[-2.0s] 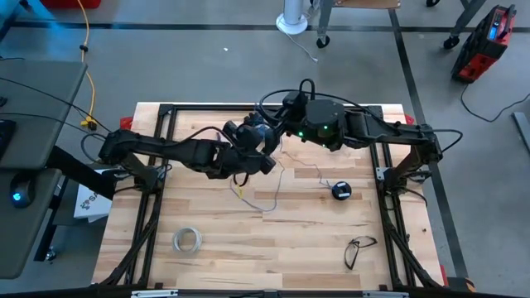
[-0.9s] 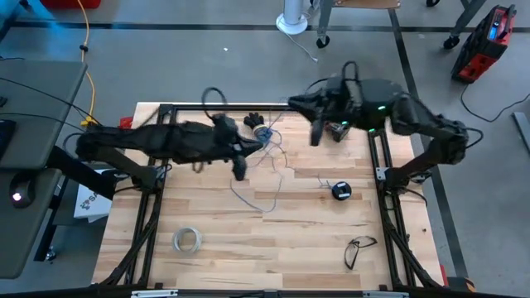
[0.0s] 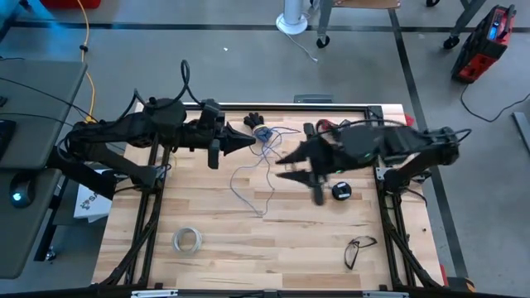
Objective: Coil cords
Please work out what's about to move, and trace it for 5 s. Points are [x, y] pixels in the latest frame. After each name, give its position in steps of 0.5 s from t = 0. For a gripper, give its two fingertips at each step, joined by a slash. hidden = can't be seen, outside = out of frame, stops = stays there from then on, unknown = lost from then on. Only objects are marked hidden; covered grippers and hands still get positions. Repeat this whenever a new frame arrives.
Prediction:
robot's left gripper: [255, 140]/[255, 140] [253, 138]/[253, 138] [253, 139]/[253, 139] [253, 140]/[253, 140] [253, 141]/[253, 141] [253, 143]/[253, 143] [252, 143]/[252, 143] [248, 134]/[248, 134] [255, 143]/[255, 143] [248, 119]/[248, 119] [242, 114]/[242, 114]
robot's right gripper: [277, 173]/[276, 162] [260, 149]/[263, 144] [264, 160]/[266, 156] [262, 155]/[265, 149] [259, 155]/[262, 151] [255, 149]/[257, 145] [255, 144]/[255, 143] [290, 124]/[290, 124] [295, 138]/[295, 137] [286, 174]/[289, 166] [278, 164]/[284, 156]

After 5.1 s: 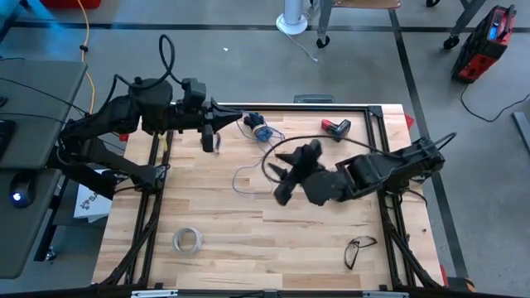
thin blue cord: [267, 159] [267, 159] [267, 157] [268, 155] [271, 154] [278, 152] stops
robot's left gripper: [242, 114]/[242, 114] [242, 114]/[242, 114] [242, 113]/[242, 114] [247, 115]/[247, 115] [237, 113]/[237, 113] [254, 131]/[254, 131] [257, 151]/[259, 157] [262, 133]/[265, 146] [274, 124]/[280, 137] [282, 123]/[288, 136] [281, 117]/[285, 125]
robot's right gripper: [269, 164]/[275, 156] [261, 136]/[268, 130] [263, 123]/[271, 119] [257, 113]/[262, 111] [266, 105]/[266, 105] [275, 97]/[275, 97] [283, 92]/[283, 92] [280, 93]/[280, 93] [274, 97]/[274, 97] [272, 100]/[272, 100] [271, 101]/[271, 101]

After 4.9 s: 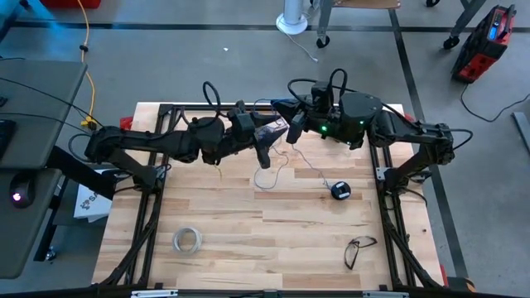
thin blue cord: [280, 151] [274, 152] [267, 153] [265, 147] [268, 138] [266, 139] [265, 137] [266, 141] [277, 162] [290, 166] [283, 158]
robot's left gripper: [281, 117]/[287, 128] [280, 122]/[280, 123] [242, 111]/[242, 111] [237, 93]/[237, 93] [237, 79]/[237, 79] [236, 80]/[236, 80] [234, 79]/[234, 79] [229, 73]/[229, 73] [233, 116]/[236, 121] [235, 112]/[231, 120] [255, 132]/[252, 142]
robot's right gripper: [271, 101]/[271, 101] [272, 100]/[272, 100] [275, 109]/[281, 102] [269, 140]/[273, 128] [249, 149]/[255, 136] [243, 144]/[250, 131] [241, 140]/[246, 130] [253, 135]/[253, 135] [267, 117]/[267, 117] [280, 92]/[280, 92] [274, 85]/[274, 85]

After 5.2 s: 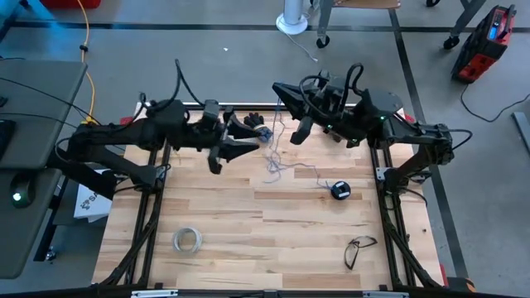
thin blue cord: [282, 159] [284, 164] [280, 166] [277, 168] [267, 164] [261, 154] [260, 146] stops
robot's left gripper: [262, 134]/[260, 145] [273, 134]/[274, 148] [271, 139]/[271, 140] [256, 134]/[256, 134] [241, 123]/[241, 123] [239, 93]/[239, 93] [238, 84]/[238, 84] [238, 86]/[238, 86] [238, 85]/[238, 85] [237, 86]/[237, 86] [235, 89]/[235, 89]
robot's right gripper: [273, 86]/[273, 86] [272, 89]/[272, 89] [271, 90]/[271, 90] [280, 105]/[286, 95] [298, 127]/[304, 114] [278, 175]/[280, 159] [268, 174]/[269, 161] [268, 168]/[266, 156] [268, 178]/[267, 165] [272, 163]/[279, 155] [283, 165]/[292, 163]

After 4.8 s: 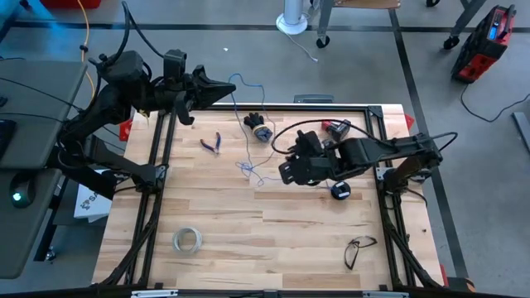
thin blue cord: [262, 147] [263, 151] [266, 148] [270, 143] [273, 137] [281, 145] [291, 158] [302, 169] [303, 172] [307, 179] [308, 180]
robot's left gripper: [235, 87]/[235, 87] [235, 90]/[235, 90] [235, 83]/[235, 83] [187, 68]/[187, 68] [160, 87]/[160, 87] [190, 107]/[190, 107] [190, 122]/[192, 131] [204, 125]/[206, 140] [270, 151]/[266, 167] [294, 174]/[290, 181] [303, 175]/[300, 180]
robot's right gripper: [286, 158]/[295, 154] [269, 157]/[274, 158] [271, 158]/[271, 158] [302, 156]/[302, 156] [332, 145]/[332, 145] [329, 136]/[329, 136] [317, 150]/[317, 150] [316, 147]/[316, 147] [315, 158]/[315, 158] [311, 167]/[311, 167] [311, 169]/[311, 169]

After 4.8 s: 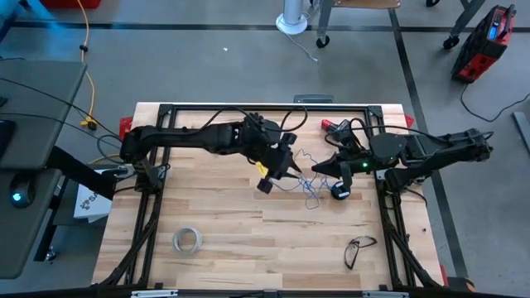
thin blue cord: [308, 180] [309, 181] [309, 181] [309, 181] [309, 182] [311, 183] [310, 180] [295, 172] [282, 168] [275, 167] [269, 167]
robot's left gripper: [300, 173]/[298, 178] [305, 175]/[303, 179] [297, 174]/[294, 178] [303, 175]/[301, 179] [305, 179]/[302, 183] [307, 180]/[304, 184] [306, 179]/[306, 180] [276, 156]/[276, 156] [236, 118]/[236, 118] [191, 117]/[191, 117] [181, 130]/[184, 137]
robot's right gripper: [311, 169]/[311, 169] [311, 169]/[311, 169] [311, 169]/[311, 169] [311, 169]/[311, 169] [311, 169]/[311, 169] [311, 169]/[311, 169] [310, 168]/[310, 168] [313, 179]/[313, 179] [320, 185]/[320, 185] [306, 168]/[306, 168] [288, 158]/[288, 158]

